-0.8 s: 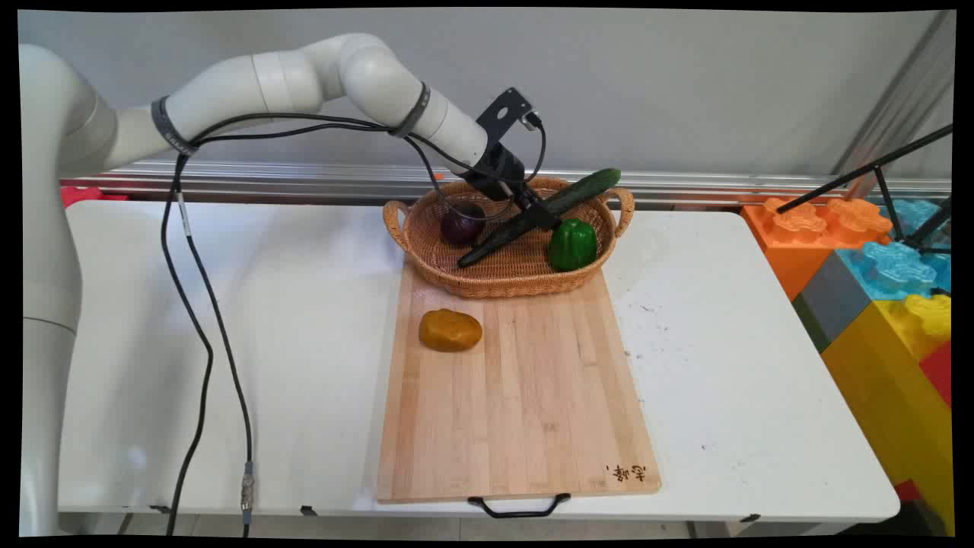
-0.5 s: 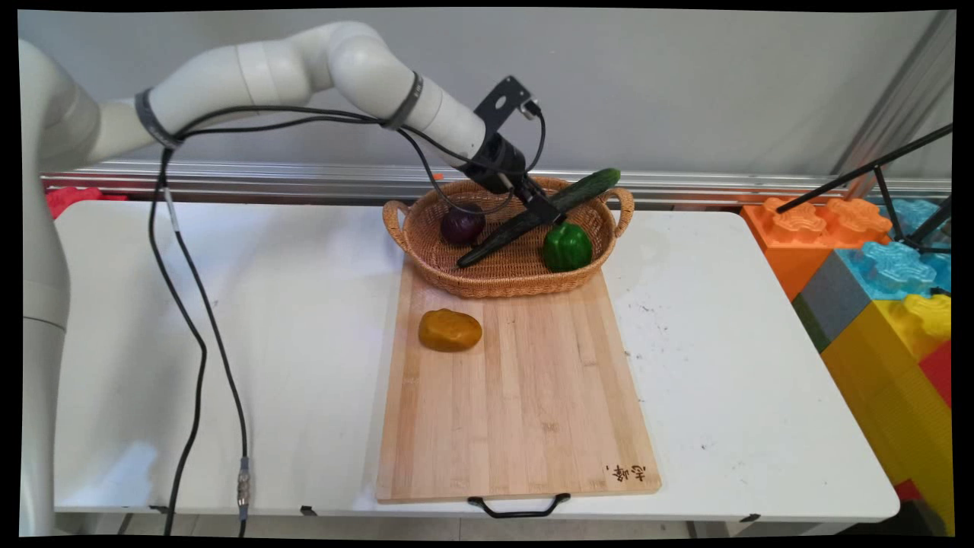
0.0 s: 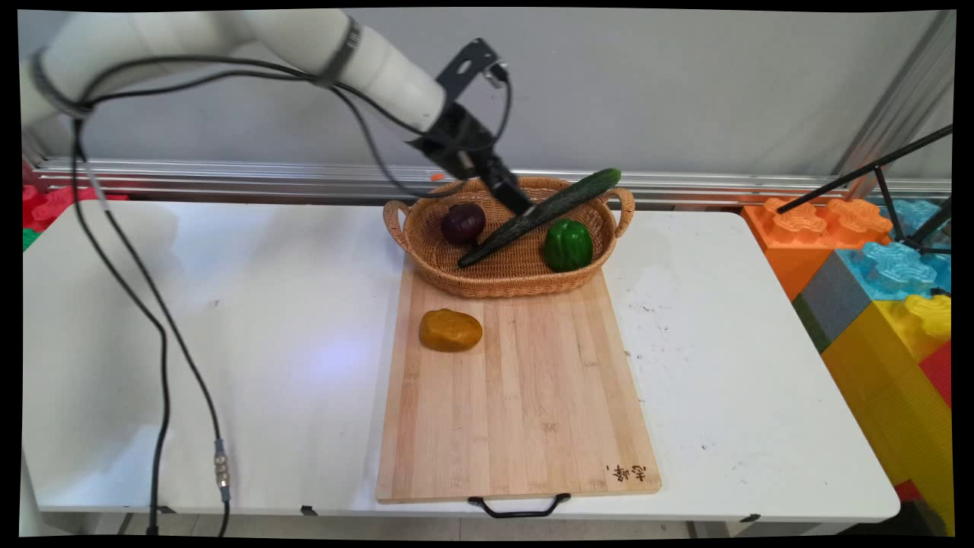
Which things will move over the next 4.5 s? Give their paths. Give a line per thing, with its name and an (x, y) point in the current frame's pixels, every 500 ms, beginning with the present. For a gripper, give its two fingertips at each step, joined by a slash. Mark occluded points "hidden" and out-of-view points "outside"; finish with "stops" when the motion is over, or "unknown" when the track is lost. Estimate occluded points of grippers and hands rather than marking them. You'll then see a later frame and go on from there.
yellow-brown potato: (450, 330) (450, 330) (450, 330) (450, 330) (450, 330) (451, 330) (457, 327) (495, 282) (520, 228) (504, 225)
black robot gripper: (527, 212)/(528, 199) (466, 265)/(469, 231) (423, 314)/(428, 263) (438, 333)/(443, 282) (452, 352)/(458, 300) (458, 354)/(461, 315) (464, 352)/(464, 312) (503, 306)/(498, 265) (528, 249)/(520, 212) (510, 245)/(505, 212)

